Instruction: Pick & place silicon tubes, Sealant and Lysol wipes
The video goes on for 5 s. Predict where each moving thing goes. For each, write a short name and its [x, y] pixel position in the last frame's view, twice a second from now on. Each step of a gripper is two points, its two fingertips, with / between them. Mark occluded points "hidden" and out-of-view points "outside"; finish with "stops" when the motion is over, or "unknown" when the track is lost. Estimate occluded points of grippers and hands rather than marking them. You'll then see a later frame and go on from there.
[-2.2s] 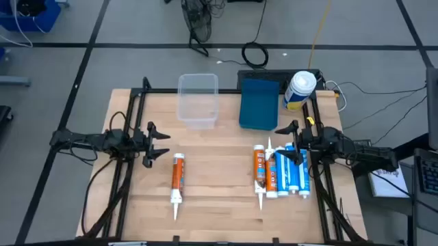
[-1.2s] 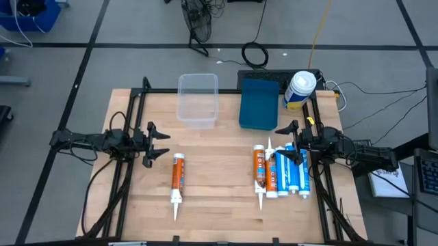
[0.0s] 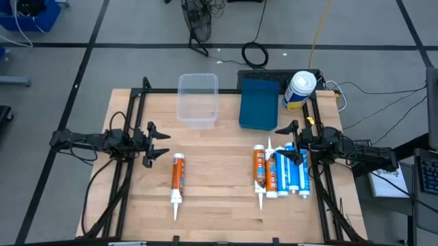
robot's right gripper: [275, 151]/[273, 134] [275, 151]/[273, 134] [275, 151]/[273, 134] [275, 151]/[273, 134] [275, 151]/[273, 134] [275, 151]/[273, 134] [275, 150]/[273, 134] [277, 142]/[275, 129] [277, 142]/[275, 129] [278, 137]/[275, 128] [270, 145]/[269, 134]

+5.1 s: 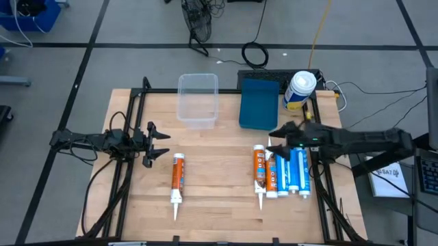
blue silicone tube: [281, 172] [282, 172] [283, 172] [283, 172] [280, 173] [278, 174] [277, 174] [278, 172] [265, 169] [252, 162] [250, 149]
orange sealant tube: [259, 174] [260, 174] [261, 174] [259, 174] [253, 174] [247, 175] [239, 176] [234, 176] [231, 177] stops
orange sealant tube: [271, 171] [271, 171] [273, 171] [271, 171] [265, 172] [258, 173] [251, 174] [246, 175] [243, 175] stops
robot's right gripper: [265, 148]/[268, 136] [297, 163]/[314, 156] [296, 163]/[313, 159] [282, 170]/[298, 167] [278, 172]/[293, 168] [266, 172]/[280, 168] [270, 182]/[284, 175] [272, 180]/[281, 175] [260, 173]/[265, 167] [243, 160]/[245, 150] [240, 159]/[241, 149]

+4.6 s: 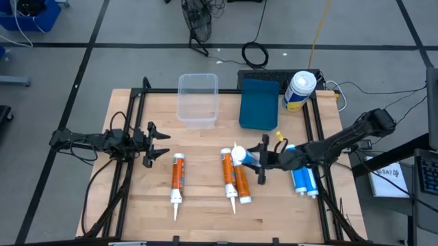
blue silicone tube: [249, 160] [250, 146] [251, 133] [252, 120] [272, 124] [279, 128] [279, 128] [280, 128] [271, 128] [259, 127] [249, 127]
blue silicone tube: [296, 169] [294, 169] [292, 169] [290, 169] [286, 170] [284, 170] [284, 170] [286, 170] [288, 170] stops
blue silicone tube: [308, 172] [306, 172] [303, 173] [301, 173] [297, 173] [295, 174] [297, 173] [300, 173] stops
robot's left gripper: [172, 138]/[171, 150] [172, 138]/[171, 150] [170, 134]/[170, 147] [169, 128]/[171, 140] [168, 126]/[171, 137] [168, 125]/[170, 136] [168, 124]/[170, 134] [186, 124]/[189, 136] [218, 117]/[219, 130] [237, 118]/[238, 131] [246, 121]/[244, 134]
robot's right gripper: [240, 161]/[242, 150] [240, 158]/[241, 148] [238, 147]/[240, 137] [247, 125]/[247, 116] [272, 126]/[274, 117] [271, 131]/[273, 123] [270, 133]/[273, 124] [271, 133]/[273, 124] [267, 131]/[268, 122] [250, 132]/[251, 122] [241, 133]/[241, 124]

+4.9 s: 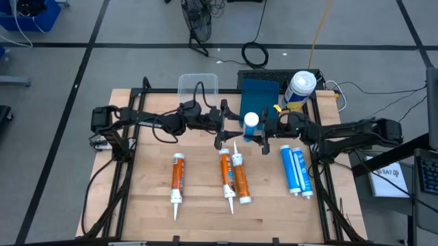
blue silicone tube: [250, 127] [247, 128] [244, 129] [241, 129] [240, 129] [240, 128] [240, 128] [238, 127] [236, 127] [234, 125] [232, 123]
robot's left gripper: [246, 121]/[244, 134] [246, 122]/[244, 135] [246, 123]/[244, 136] [246, 122]/[244, 135] [245, 121]/[244, 134] [245, 120]/[245, 133] [245, 120]/[245, 132] [245, 121]/[245, 132] [241, 121]/[240, 133] [237, 120]/[237, 131] [236, 118]/[237, 129]
robot's right gripper: [242, 133]/[242, 123] [239, 134]/[239, 124] [234, 136]/[234, 126] [234, 136]/[233, 126] [233, 136]/[233, 126] [233, 136]/[233, 126] [233, 136]/[233, 126] [233, 138]/[233, 125] [240, 138]/[240, 125] [256, 136]/[257, 123] [263, 139]/[265, 128]

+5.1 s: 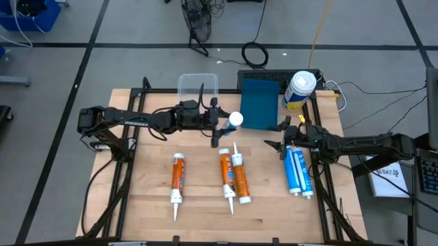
blue silicone tube: [231, 123] [215, 123] [200, 123] [185, 122] [171, 122] [172, 124] [176, 106] [182, 101] [187, 101] [192, 101] [204, 109]
robot's left gripper: [236, 117]/[237, 128] [225, 116]/[226, 127] [203, 116]/[206, 127] [185, 113]/[190, 124] [168, 111]/[173, 120] [176, 118]/[179, 128] [175, 96]/[178, 105] [193, 77]/[198, 83] [190, 83]/[197, 86] [188, 85]/[198, 89] [188, 85]/[199, 91]

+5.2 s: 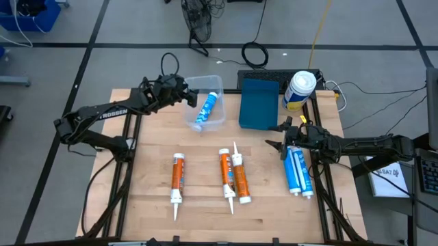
robot's left gripper: [189, 86]/[199, 91] [211, 108]/[212, 121] [212, 115]/[213, 128] [216, 117]/[216, 130] [217, 114]/[217, 127] stops
robot's right gripper: [264, 139]/[266, 128] [264, 142]/[265, 131] [270, 146]/[275, 136] [284, 167]/[293, 161] [284, 171]/[293, 166] [289, 170]/[299, 165] stops

